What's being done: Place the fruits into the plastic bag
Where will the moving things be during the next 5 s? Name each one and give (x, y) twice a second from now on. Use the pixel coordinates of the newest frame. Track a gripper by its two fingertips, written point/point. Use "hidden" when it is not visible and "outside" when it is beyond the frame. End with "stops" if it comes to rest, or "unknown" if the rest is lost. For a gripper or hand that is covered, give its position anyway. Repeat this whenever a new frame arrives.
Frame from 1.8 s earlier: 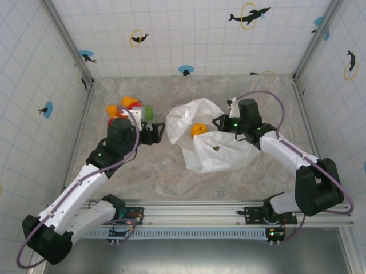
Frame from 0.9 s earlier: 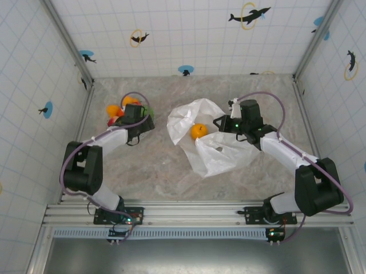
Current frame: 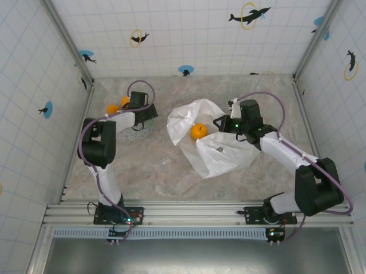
yellow-orange round fruit: (198, 131) (198, 131) (198, 131) (198, 131) (198, 130) (199, 128) (200, 126) (202, 126) stops
white plastic bag: (210, 138) (210, 138) (211, 138) (212, 138) (213, 137) (215, 136) stops
robot's left gripper: (139, 116)/(154, 111) (141, 117)/(153, 113) (136, 118)/(148, 113) (182, 135)/(190, 141) (187, 148)/(197, 154) (186, 142)/(197, 147) (194, 142)/(205, 145) (197, 142)/(209, 145) (196, 140)/(209, 144) (184, 139)/(198, 144) (168, 127)/(182, 131)
robot's right gripper: (214, 122)/(214, 122) (214, 122)/(214, 122) (213, 120)/(213, 120) (213, 118)/(213, 118) (214, 117)/(214, 117) (213, 116)/(213, 116) (215, 119)/(215, 119) (218, 119)/(218, 119) (220, 119)/(220, 119) (224, 120)/(224, 120) (224, 120)/(224, 120)

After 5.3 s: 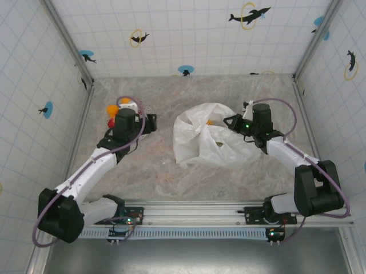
red-yellow peach: (115, 122) hidden (115, 122) (115, 122) (115, 122) (114, 124) hidden hidden hidden hidden (176, 148)
robot's left gripper: (139, 119)/(155, 116) (107, 131)/(121, 120) (105, 129)/(119, 117) (106, 124)/(119, 113) (106, 124)/(118, 114) (106, 127)/(118, 117) (108, 131)/(119, 121) (110, 129)/(119, 122) (109, 132)/(118, 124) (142, 132)/(151, 128) (173, 150)/(180, 151)

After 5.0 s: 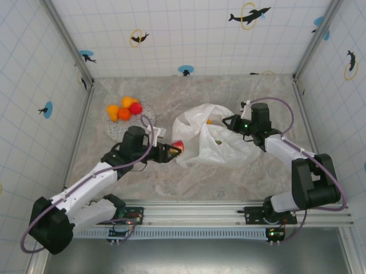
red-yellow peach: (176, 148) (188, 148) hidden hidden hidden hidden hidden hidden (202, 140) stops
robot's left gripper: (172, 149)/(180, 151) (184, 149)/(192, 151) (199, 144)/(208, 147) (207, 139)/(217, 141) (205, 138)/(217, 140) (203, 134)/(217, 137) (198, 136)/(214, 140) (191, 138)/(207, 142) (185, 141)/(198, 146) (160, 122)/(174, 124) (112, 118)/(128, 110)

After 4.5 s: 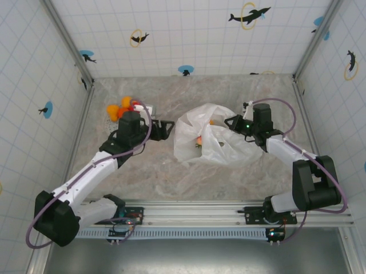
yellow pear: (113, 112) (113, 112) (113, 112) (112, 113) (111, 115) (106, 113) (122, 120) (155, 135) (175, 144) hidden hidden
robot's left gripper: (159, 122)/(173, 123) (112, 118)/(127, 110) (100, 115)/(116, 107) (103, 114)/(118, 107) (105, 116)/(117, 109) (102, 112)/(112, 106) (115, 114)/(123, 107) (157, 130)/(165, 130) (183, 147)/(190, 151) (189, 142)/(198, 145) (200, 135)/(208, 135)

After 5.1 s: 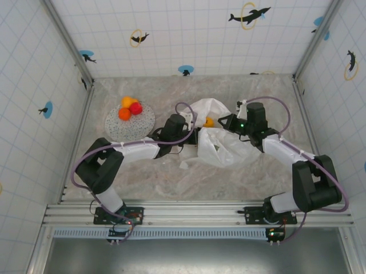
robot's left gripper: (201, 134)/(210, 134) (208, 136)/(218, 134) (205, 133)/(218, 133) (195, 130)/(210, 132) (187, 137)/(201, 141) (176, 136)/(191, 141) (133, 119)/(151, 115) (113, 123)/(127, 113) (114, 118)/(128, 109) stops

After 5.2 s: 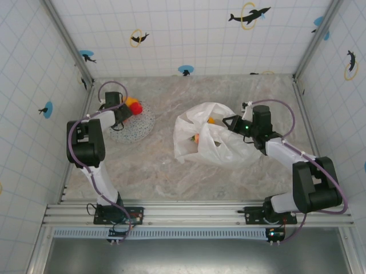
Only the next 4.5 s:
dark orange tangerine: (122, 116) hidden hidden (176, 139) (181, 139) (193, 139) (199, 129) (201, 126) (202, 127) (201, 129)
robot's left gripper: (115, 120)/(127, 112) (116, 120)/(124, 113) (115, 120)/(123, 113) (157, 127)/(166, 125) (184, 149)/(192, 150) (192, 140)/(200, 141) (197, 128)/(207, 127) (194, 128)/(208, 127) (188, 134)/(202, 134) (186, 136)/(200, 139)

